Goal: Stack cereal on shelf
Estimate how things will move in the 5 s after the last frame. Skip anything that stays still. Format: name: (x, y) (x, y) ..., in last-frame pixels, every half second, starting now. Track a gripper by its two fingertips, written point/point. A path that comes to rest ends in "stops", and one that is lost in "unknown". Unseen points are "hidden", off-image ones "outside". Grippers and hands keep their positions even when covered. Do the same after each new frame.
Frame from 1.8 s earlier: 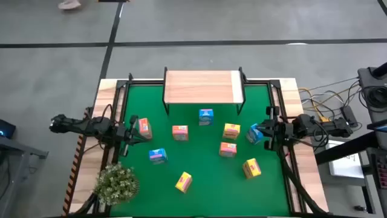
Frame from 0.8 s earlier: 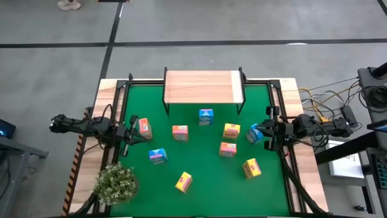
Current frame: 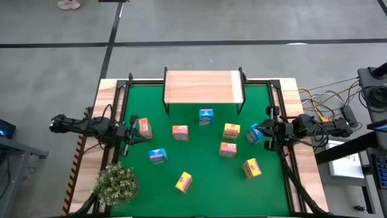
robot's left gripper: (148, 141)/(148, 141) (148, 141)/(148, 141) (148, 141)/(148, 141) (148, 141)/(148, 141) (148, 141)/(148, 141) (148, 141)/(148, 141) (146, 139)/(146, 139) (140, 134)/(140, 134) (132, 127)/(132, 127) (133, 117)/(133, 117) (127, 113)/(127, 113)
robot's right gripper: (250, 130)/(250, 130) (250, 130)/(250, 130) (250, 130)/(250, 130) (250, 130)/(250, 130) (250, 130)/(250, 130) (250, 130)/(250, 130) (250, 127)/(250, 127) (252, 126)/(252, 125) (261, 120)/(261, 120) (243, 112)/(243, 112) (229, 107)/(229, 107)

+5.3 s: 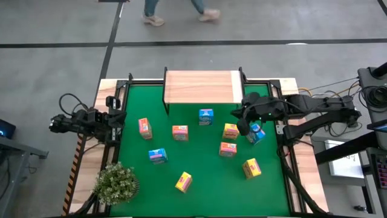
yellow cereal box: (231, 131) (231, 131) (231, 131) (231, 131) (231, 133) (230, 133) (224, 124) (211, 101) (194, 85) (185, 80) (187, 80)
robot's right gripper: (232, 112)/(232, 112) (236, 119)/(236, 119) (232, 127)/(234, 120) (232, 133)/(234, 124) (231, 135)/(233, 127) (232, 134)/(233, 129) (228, 126)/(230, 121) (214, 100)/(216, 95) (192, 83)/(194, 78) (186, 78)/(188, 72) (187, 77)/(189, 71)

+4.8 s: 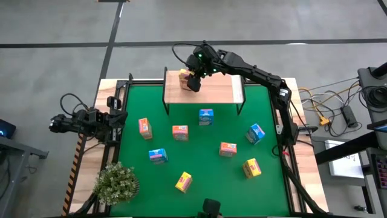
yellow cereal box: (187, 80) (187, 80) (187, 80) (187, 79) (188, 77) (188, 75) (189, 73) (189, 72) (189, 72) (182, 73) (179, 74)
robot's right gripper: (187, 78)/(189, 72) (187, 71)/(191, 64) (191, 89)/(192, 88) (188, 91)/(189, 91) (190, 84)/(190, 84) (188, 83)/(188, 83) (188, 81)/(188, 81) (196, 83)/(196, 83) (197, 72)/(197, 72) (190, 72)/(190, 72) (190, 78)/(190, 78)

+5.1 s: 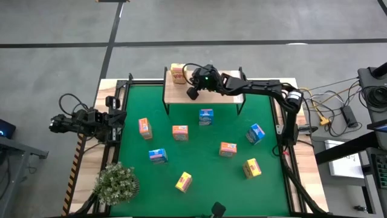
robot's right gripper: (191, 79)/(191, 79) (183, 88)/(183, 88) (176, 85)/(176, 84) (178, 80)/(178, 80) (180, 79)/(180, 79) (184, 80)/(184, 79) (186, 79)/(186, 79) (188, 78)/(188, 78) (186, 83)/(186, 83) (209, 110)/(209, 110) (225, 134)/(225, 134)

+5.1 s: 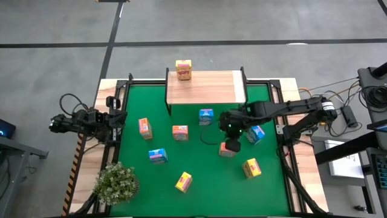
orange cereal box: (228, 150) (228, 150) (228, 150) (228, 150) (227, 150) (224, 145) (216, 126) (209, 90) (209, 77) stops
robot's right gripper: (225, 138)/(225, 138) (228, 146)/(228, 145) (228, 152)/(229, 143) (227, 154)/(229, 144) (227, 153)/(228, 146) (226, 149)/(227, 143) (219, 125)/(219, 119) (212, 89)/(213, 83) (213, 77)/(213, 71) (210, 79)/(210, 72) (207, 77)/(209, 68)

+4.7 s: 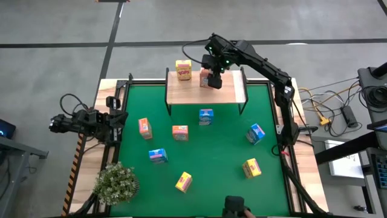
orange cereal box: (207, 78) (207, 78) (207, 78) (207, 78) (207, 78) (207, 78) (209, 76) (209, 74) (209, 72) stops
robot's right gripper: (208, 79)/(209, 71) (208, 74)/(210, 65) (208, 75)/(210, 68) (204, 100)/(204, 99) (199, 96)/(199, 96) (205, 88)/(205, 88) (208, 84)/(208, 84) (208, 82)/(208, 82) (207, 79)/(207, 79) stops

